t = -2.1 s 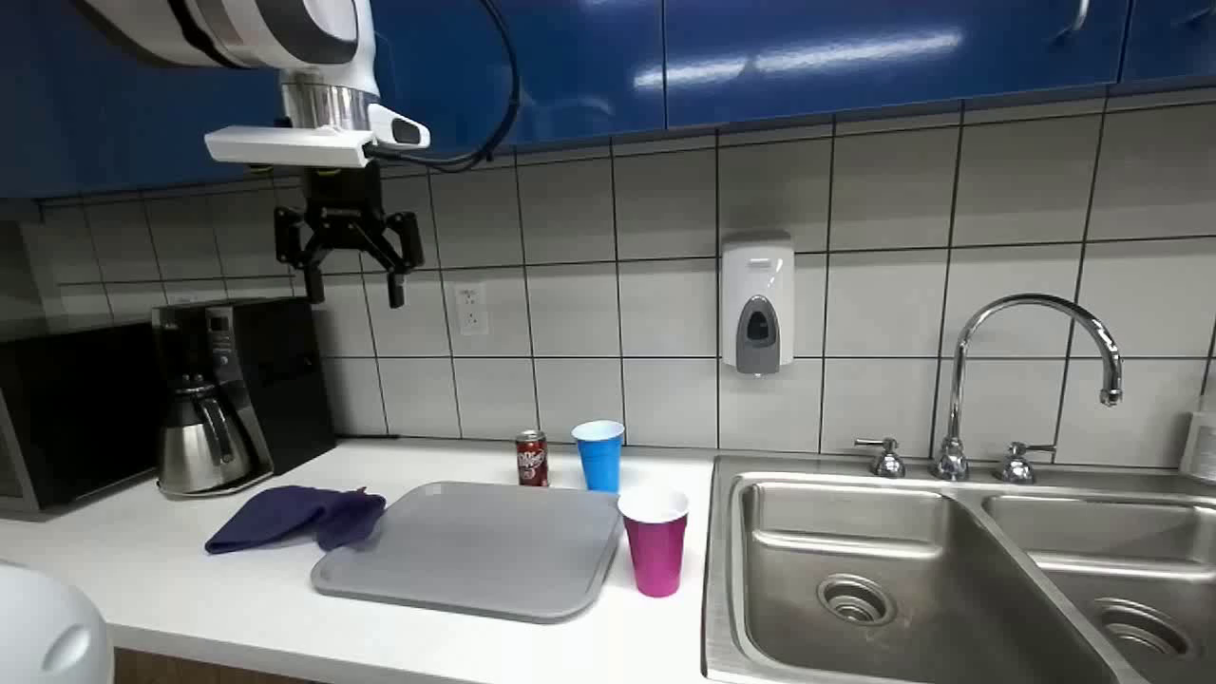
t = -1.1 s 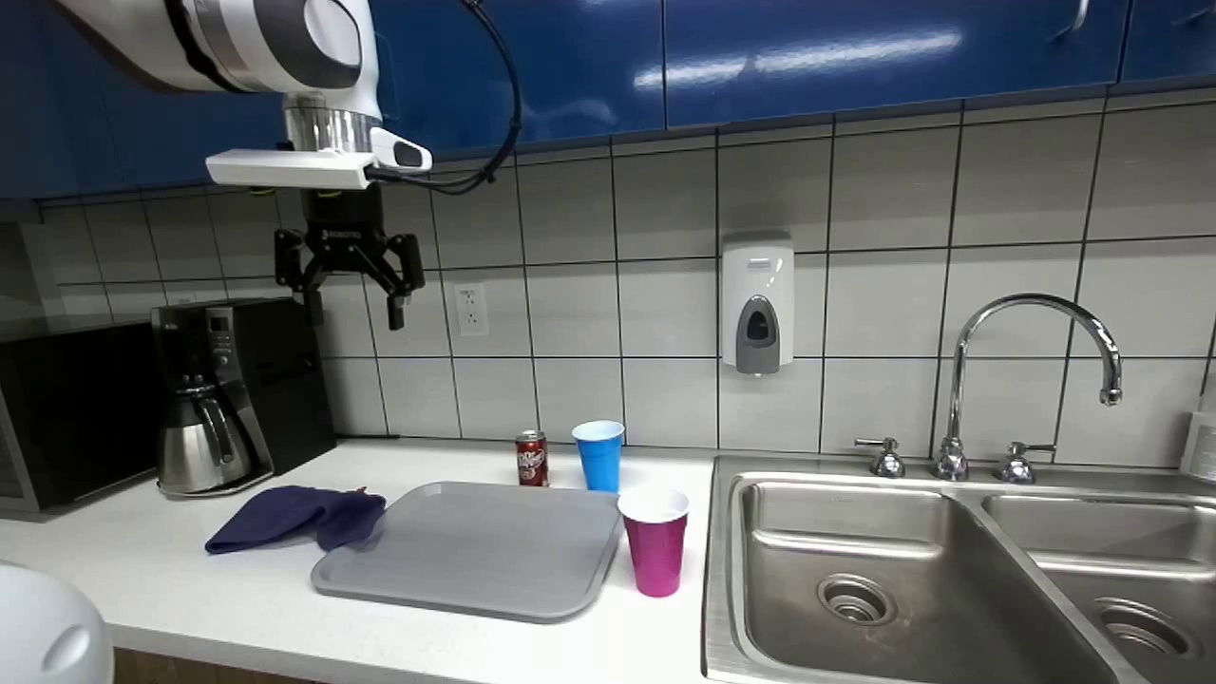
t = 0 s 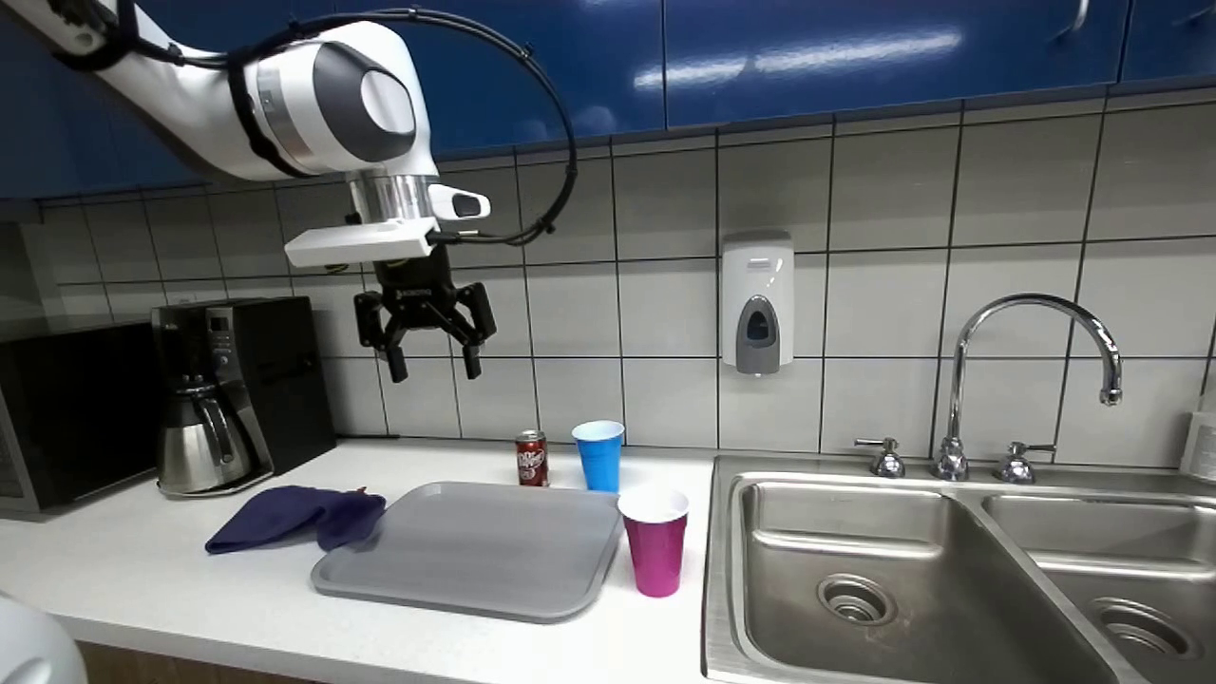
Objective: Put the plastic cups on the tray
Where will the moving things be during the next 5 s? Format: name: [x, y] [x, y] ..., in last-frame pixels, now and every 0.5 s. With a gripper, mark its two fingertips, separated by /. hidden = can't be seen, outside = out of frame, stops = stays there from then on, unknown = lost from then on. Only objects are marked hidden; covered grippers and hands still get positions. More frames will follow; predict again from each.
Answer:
gripper: [474, 375]/[404, 380] [504, 391]/[436, 394] [543, 408]/[477, 410] [585, 420]/[523, 419] [622, 434]/[561, 433] [633, 452]/[573, 450] [642, 471]/[583, 470] [649, 488]/[590, 487] [652, 507]/[593, 505] [655, 518]/[596, 516] [645, 526]/[612, 524]

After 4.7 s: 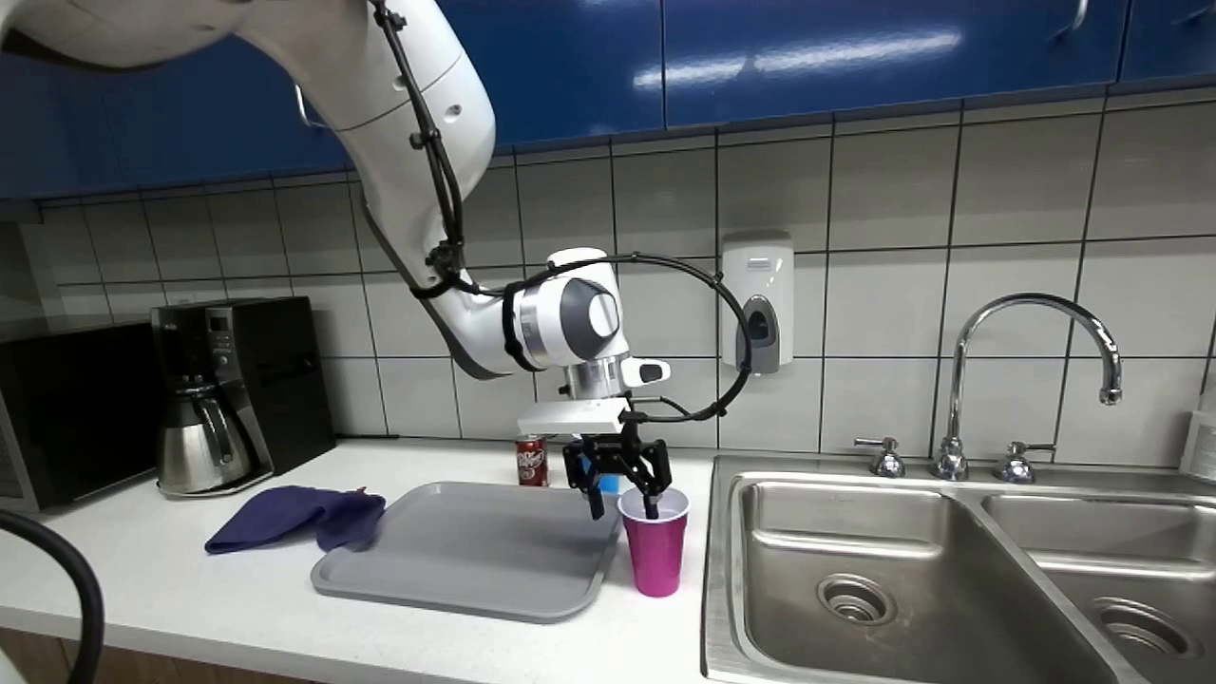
magenta plastic cup: [654, 542] [660, 540] [666, 531] [658, 503] [630, 484] [593, 497] [571, 509] [550, 522] [547, 526] [547, 539] [547, 544]
gripper: [653, 520]/[600, 518] [641, 527]/[621, 526] [646, 523]/[645, 523] [639, 492]/[637, 492] [608, 475]/[607, 475] [573, 487]/[571, 487] [538, 499]/[536, 500] [523, 513]/[522, 513] [525, 515]/[523, 515] [525, 527]/[523, 527] [533, 534]/[515, 535]

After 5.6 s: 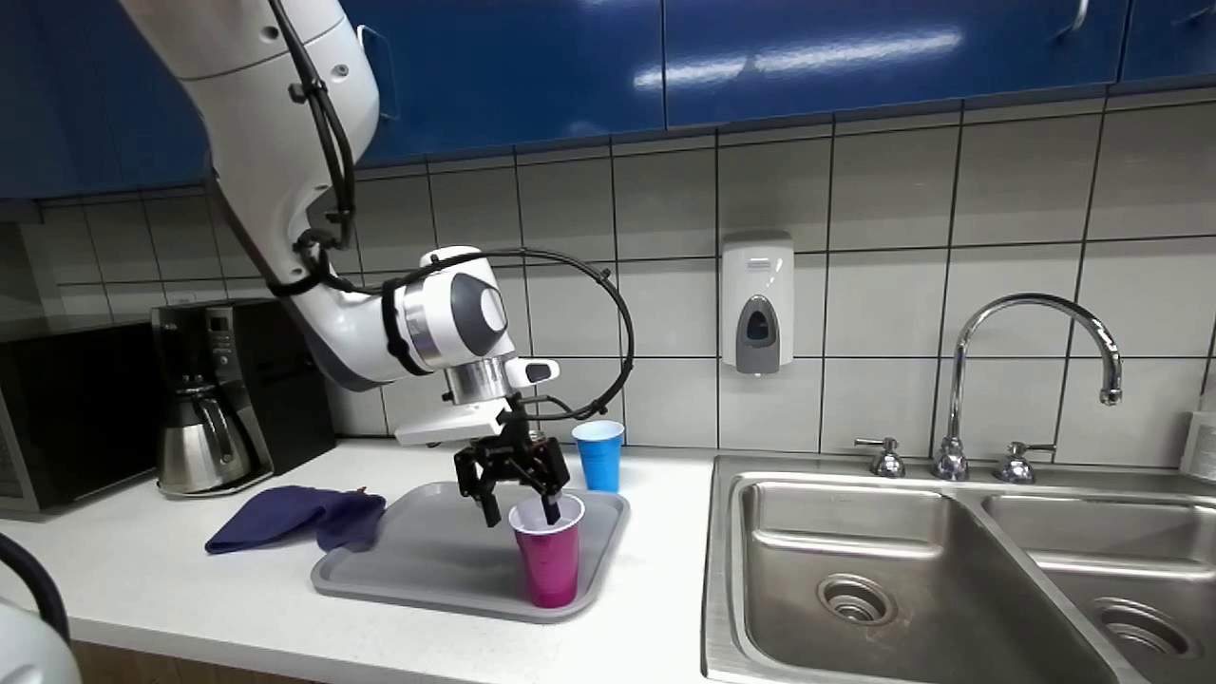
gripper: [552, 522]/[497, 526] [557, 496]/[501, 500] [562, 458]/[509, 462] [563, 438]/[512, 441] [571, 432]/[522, 434] [578, 425]/[532, 427] [592, 423]/[549, 424] [598, 425]/[556, 425] [600, 429]/[559, 428] [601, 431]/[561, 430] [607, 439]/[567, 438]

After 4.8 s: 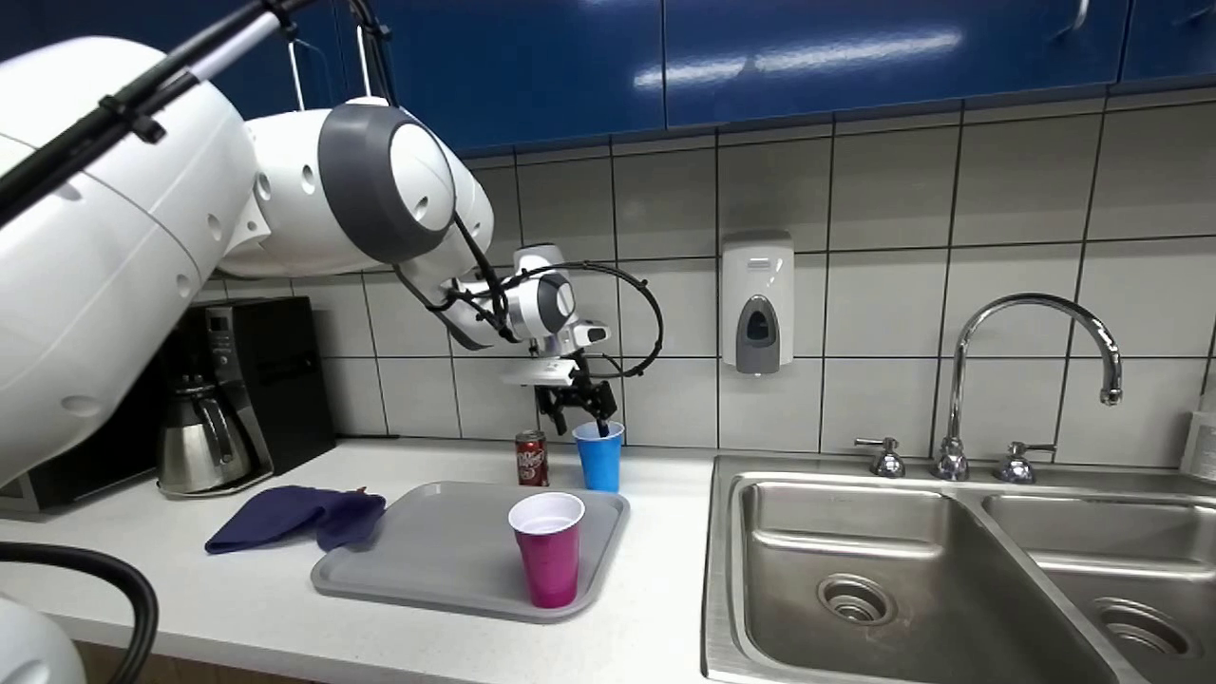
blue plastic cup: [599, 456] [599, 456] [599, 456] [605, 456] [608, 447] [607, 431] [605, 424] [600, 431] [593, 449] [590, 464] [585, 475]
gripper: [605, 436]/[565, 435] [608, 440]/[568, 439] [598, 445]/[579, 444] [591, 445]/[590, 445] [594, 438]/[593, 438] [593, 417]/[592, 417] [592, 409]/[591, 409] [586, 418]/[585, 418] [578, 434]/[576, 434] [574, 449]/[573, 449] [566, 462]/[565, 462]

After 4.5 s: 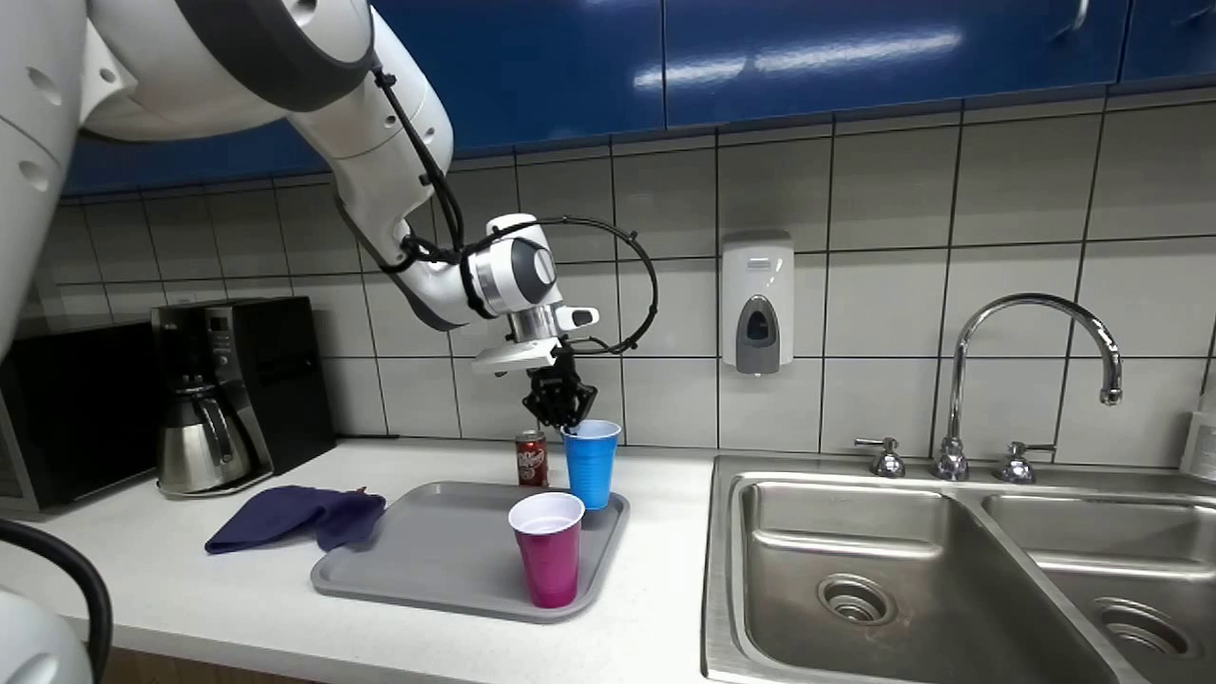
blue plastic cup: [591, 464] [585, 474] [580, 482] stops
gripper: [574, 448]/[573, 448] [566, 461]/[565, 461] [563, 467]/[562, 467] [562, 470]/[561, 470] [562, 472]/[561, 472] [567, 473]/[557, 474] [581, 467]/[543, 472] [583, 449]/[535, 455] [579, 424]/[531, 429] [567, 413]/[517, 416] [554, 409]/[500, 412]

